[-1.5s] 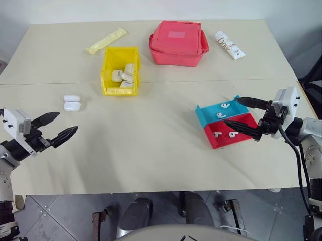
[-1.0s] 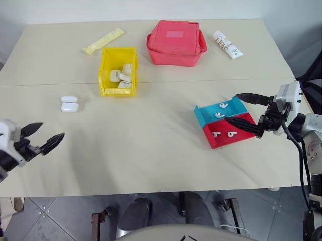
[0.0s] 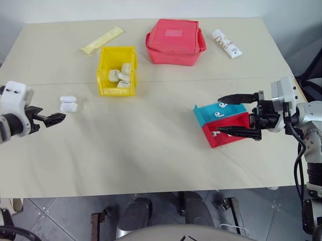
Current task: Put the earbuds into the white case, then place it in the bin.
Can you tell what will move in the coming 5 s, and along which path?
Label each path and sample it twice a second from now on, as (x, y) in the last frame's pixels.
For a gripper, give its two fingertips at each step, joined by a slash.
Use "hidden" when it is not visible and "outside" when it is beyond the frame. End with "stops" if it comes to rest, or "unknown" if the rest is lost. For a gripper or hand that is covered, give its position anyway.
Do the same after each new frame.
white earbud charging case: (71, 103) (71, 103) (71, 103) (73, 101) (76, 98) (114, 94) (154, 115) (166, 122) (166, 125) (166, 129) (166, 132)
white earbud: (223, 105) hidden hidden hidden (223, 105) (226, 106) (230, 107) (230, 107) (229, 107) (227, 106) (226, 106)
left gripper: (43, 109)/(66, 115) (53, 106)/(74, 112) (62, 103)/(81, 109) (66, 102)/(83, 107) (70, 100)/(85, 105) (111, 90)/(123, 107) (150, 108)/(162, 130) (162, 114)/(172, 135) (162, 118)/(172, 139) (162, 121)/(173, 143) (161, 124)/(173, 146)
right gripper: (217, 100)/(216, 129) (217, 102)/(215, 131) (217, 105)/(213, 134) (218, 105)/(215, 133) (219, 104)/(216, 133) (223, 105)/(217, 133) (246, 126)/(233, 146) (254, 136)/(243, 154) (249, 133)/(242, 147) (243, 129)/(241, 140) (236, 127)/(237, 135)

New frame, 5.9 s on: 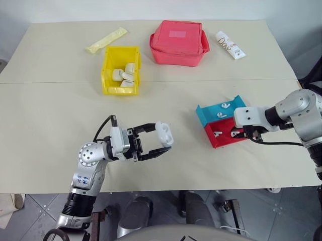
white earbud charging case: (164, 134) (165, 132) (169, 130) (181, 120) (179, 123) (182, 124) (181, 119) (170, 111) (164, 108) (164, 113) (166, 121)
white earbud: (234, 134) (231, 129) (224, 118) (189, 111) (184, 112) (185, 116) (185, 113) (173, 106) (166, 103) (166, 108) (168, 115)
left gripper: (159, 126)/(172, 147) (161, 124)/(173, 145) (165, 122)/(176, 143) (178, 112)/(187, 136) (176, 115)/(185, 139) (178, 117)/(186, 140) (178, 112)/(186, 135) (167, 106)/(177, 127) (160, 103)/(171, 122) (160, 108)/(172, 127) (162, 115)/(175, 134)
right gripper: (231, 130)/(233, 137) (229, 125)/(229, 132) (222, 115)/(220, 122) (186, 107)/(183, 116) (181, 107)/(179, 116) (183, 111)/(181, 120) (184, 109)/(178, 134) (234, 119)/(220, 141) (282, 140)/(262, 155) (252, 109)/(240, 124) (232, 97)/(226, 110)

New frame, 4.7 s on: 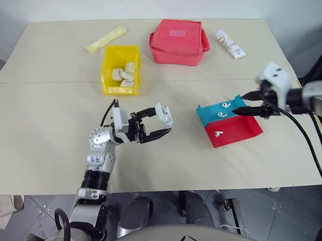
white earbud charging case: (164, 115) (166, 122) (166, 125) (164, 126) (164, 125) (171, 119) (177, 113) (182, 110) (182, 109) (180, 113) (183, 113)
white earbud: (166, 110) (168, 116) (168, 119) (166, 120) (165, 119) (173, 114) (180, 108) (185, 105) (185, 103) (183, 108) (186, 107)
white earbud: (226, 106) (225, 105) (223, 104) (222, 104) (220, 103) (208, 101) (197, 98) (189, 103) (185, 109) (183, 114) (186, 116)
left gripper: (160, 110)/(172, 129) (162, 116)/(175, 136) (162, 119)/(175, 139) (159, 120)/(173, 139) (159, 119)/(173, 138) (167, 113)/(178, 133) (174, 106)/(184, 127) (179, 103)/(188, 125) (179, 102)/(188, 124) (177, 107)/(187, 128) (180, 107)/(189, 128)
right gripper: (241, 97)/(231, 111) (230, 98)/(225, 109) (225, 99)/(223, 107) (222, 100)/(220, 107) (219, 101)/(216, 107) (207, 98)/(204, 104) (196, 95)/(192, 101) (189, 100)/(185, 105) (185, 106)/(181, 111) (183, 112)/(180, 115) (185, 112)/(183, 113)

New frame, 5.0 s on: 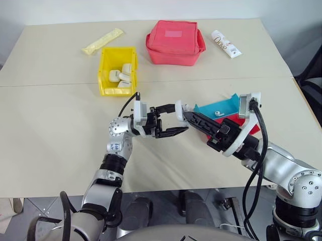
white earbud charging case: (183, 113) (184, 112) (181, 110) (180, 112) (180, 113) (180, 115) (185, 117) (187, 116) (182, 114) (178, 112) (181, 106)
white earbud: (186, 116) hidden hidden hidden hidden hidden (194, 122) (192, 120) hidden hidden hidden
left gripper: (180, 107)/(189, 128) (180, 105)/(188, 126) (178, 104)/(186, 125) (177, 105)/(185, 126) (177, 107)/(186, 127) (178, 109)/(187, 129) (182, 112)/(191, 133) (184, 111)/(191, 132) (179, 108)/(186, 129) (175, 105)/(181, 125) (178, 99)/(184, 119)
right gripper: (185, 112)/(183, 113) (189, 113)/(187, 114) (186, 111)/(185, 112) (185, 111)/(183, 113) (185, 111)/(183, 114) (186, 112)/(183, 115) (189, 115)/(174, 124) (190, 116)/(174, 128) (198, 111)/(186, 122) (201, 104)/(193, 113) (178, 99)/(176, 101)

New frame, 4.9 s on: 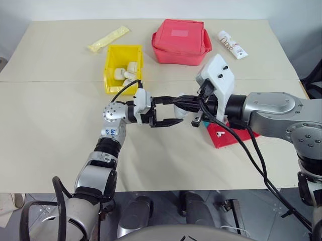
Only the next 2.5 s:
white earbud charging case: (181, 106) (181, 104) (142, 76) (126, 70) (127, 78) (126, 80)
left gripper: (178, 99)/(184, 120) (178, 95)/(184, 116) (137, 72)/(148, 88) (121, 62)/(135, 75) (106, 70)/(121, 89) (87, 84)/(102, 105)
right gripper: (175, 98)/(172, 101) (192, 99)/(190, 102) (225, 103)/(218, 118) (232, 97)/(220, 118) (236, 99)/(226, 122) (241, 101)/(232, 125)

